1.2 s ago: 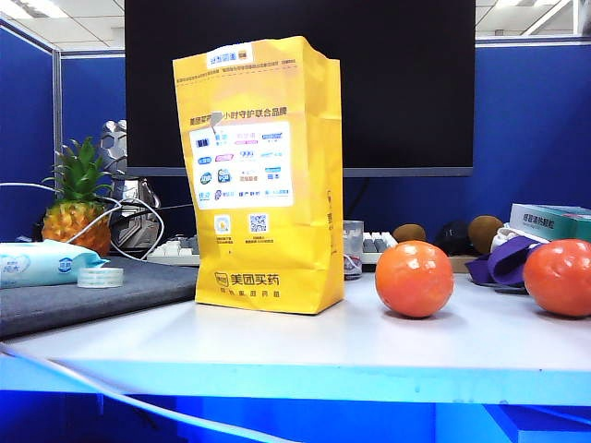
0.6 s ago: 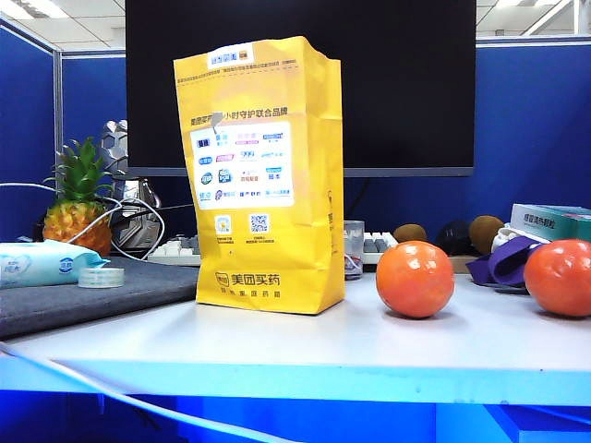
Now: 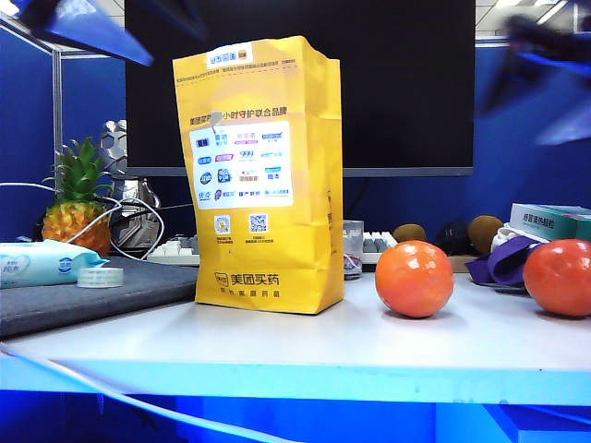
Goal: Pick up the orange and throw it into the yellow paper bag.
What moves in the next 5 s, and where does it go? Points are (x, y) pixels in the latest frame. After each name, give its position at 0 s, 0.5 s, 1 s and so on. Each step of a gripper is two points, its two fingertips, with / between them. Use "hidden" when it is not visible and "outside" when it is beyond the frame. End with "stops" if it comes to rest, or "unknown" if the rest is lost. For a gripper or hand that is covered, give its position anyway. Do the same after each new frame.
orange round fruit: (415, 279) (415, 279) (412, 279) (406, 278) (401, 244) (400, 164) (411, 57) hidden (282, 6) hidden hidden
robot's left gripper: (149, 60)/(198, 35) (179, 82)/(234, 72) (184, 80)/(238, 68) (194, 79)/(247, 60) (202, 78)/(253, 54) outside outside outside outside outside outside
robot's right gripper: (479, 118)/(548, 140) (394, 177)/(448, 207) (390, 231)/(447, 255) (386, 268)/(445, 290) (386, 264)/(431, 280) (381, 156)/(422, 172) outside outside outside/(306, 20) outside outside

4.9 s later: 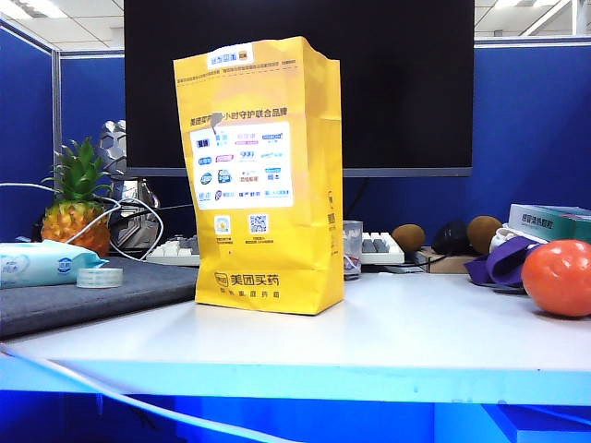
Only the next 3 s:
robot's right gripper: outside outside (562, 68)/outside (575, 72)/outside (588, 98)/outside (588, 107)/outside (588, 107)/outside

